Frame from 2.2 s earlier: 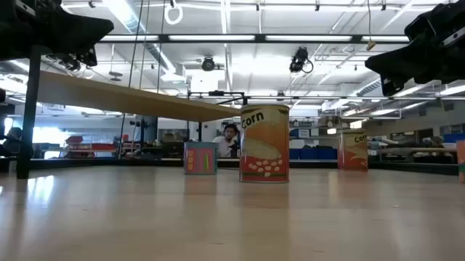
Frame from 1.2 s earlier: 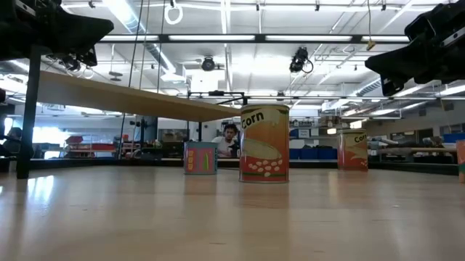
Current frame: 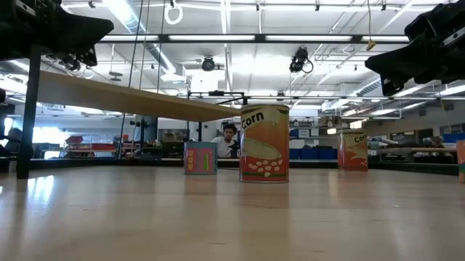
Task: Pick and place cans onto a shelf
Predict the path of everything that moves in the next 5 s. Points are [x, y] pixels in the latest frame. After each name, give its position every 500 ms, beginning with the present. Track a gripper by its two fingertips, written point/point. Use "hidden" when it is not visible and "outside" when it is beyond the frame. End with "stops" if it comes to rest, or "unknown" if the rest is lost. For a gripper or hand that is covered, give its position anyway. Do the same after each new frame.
corn can: [353, 150] [353, 150] [353, 150] [353, 150] [353, 150] [353, 150] [357, 152] [367, 155] [396, 157] [423, 158] [422, 158]
robot's left gripper: [112, 25]/[111, 24] [112, 25]/[111, 24] [112, 25]/[111, 24] [112, 26]/[111, 25] [112, 26]/[111, 25] [112, 26]/[111, 25] [112, 26]/[111, 25] [112, 22]/[111, 21] [111, 16]/[109, 15] stops
robot's right gripper: [366, 63]/[364, 65] [366, 63]/[364, 65] [366, 63]/[364, 65] [353, 37]/[353, 38] [336, 73]/[339, 77] [331, 100]/[346, 106] [337, 127]/[356, 129] [339, 139]/[358, 140] [354, 132]/[379, 135] [389, 148]/[427, 145] [389, 157]/[422, 154]

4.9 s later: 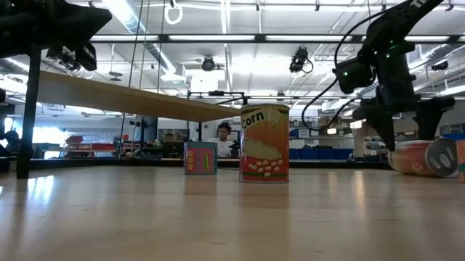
corn can: [425, 158] [412, 157] [362, 114] [297, 65] [220, 56] [207, 79] [209, 86] [209, 86] [208, 86] [207, 89] [202, 91]
robot's left gripper: [111, 15]/[109, 13] [111, 15]/[109, 13] [116, 22]/[115, 20] [115, 15]/[114, 12] outside stops
robot's right gripper: [392, 153]/[427, 149] [375, 172]/[404, 170] [361, 158]/[382, 159] [263, 32]/[272, 53] [194, 21]/[207, 32] [189, 64]/[208, 71] [195, 47]/[213, 59] [216, 56]/[227, 69] [212, 76]/[219, 80] [218, 75]/[225, 79] [210, 76]/[217, 79]

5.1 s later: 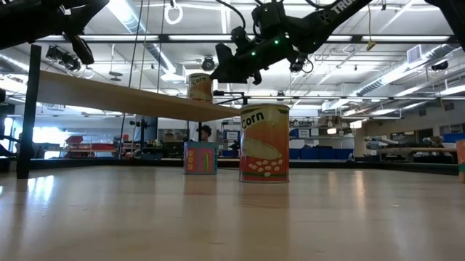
corn can: [264, 144] [264, 144] [264, 144] [264, 144] [264, 144] [264, 144] [265, 143] [267, 142] [267, 141] [260, 129] [253, 118]
robot's left gripper: outside outside outside outside outside outside [85, 1]/outside stops
robot's right gripper: [210, 77]/[217, 80] [198, 79]/[206, 85] [204, 80]/[211, 84] [205, 66]/[212, 71] [237, 6]/[239, 18] [268, 36]/[267, 54] [259, 86]/[254, 99] [249, 92]/[245, 106] [267, 97]/[258, 114] [271, 115]/[256, 122] [261, 92]/[243, 102]

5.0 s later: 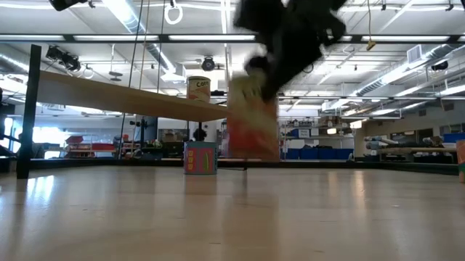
corn can: [253, 118] [241, 104] [230, 90] [219, 76] [219, 86] stops
robot's left gripper: [85, 3]/outside outside outside [127, 0]/outside [129, 3]/outside [129, 3]/outside [129, 3]/outside outside outside outside [52, 10]/outside
robot's right gripper: [261, 92]/[243, 102] [225, 44]/[217, 48] [221, 28]/[215, 33] [225, 68]/[218, 70] [222, 77]/[215, 78] [219, 72]/[212, 76] [217, 71]/[211, 75] [212, 53]/[207, 56] [231, 19]/[223, 35] [199, 39]/[210, 57] [176, 85]/[207, 101]

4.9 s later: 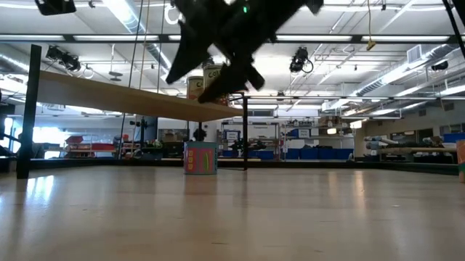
short blue and pink can: [200, 158] [200, 158] [200, 158] [196, 140] [188, 94] [180, 49] [160, 42] [161, 73] [166, 84] stops
robot's left gripper: [60, 11]/outside [51, 9]/outside [60, 13]/[52, 2] [66, 16]/[59, 5] [66, 16]/[59, 5] [66, 15]/[59, 5] outside outside outside outside outside
robot's right gripper: [170, 81]/[200, 100] [196, 118]/[224, 125] [188, 125]/[208, 131] [185, 143]/[203, 146] [184, 151]/[200, 152] [175, 81]/[188, 94] [140, 25]/[163, 37] [145, 68]/[170, 74] [145, 71]/[172, 78] outside outside

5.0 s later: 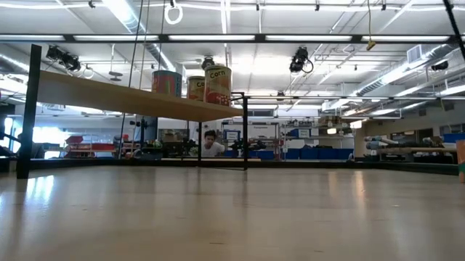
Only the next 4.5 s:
short oranges can: [462, 161] [462, 161] [462, 161] [462, 161] [461, 160] [456, 158] [353, 106] [224, 41] [203, 60] [182, 79]
robot's right gripper: outside outside/[408, 21] [456, 89]/outside [455, 142]/outside [455, 150]/outside outside [321, 61]/[347, 76] [217, 33]/[235, 47] [183, 71]/[202, 77] [175, 73]/[196, 81]

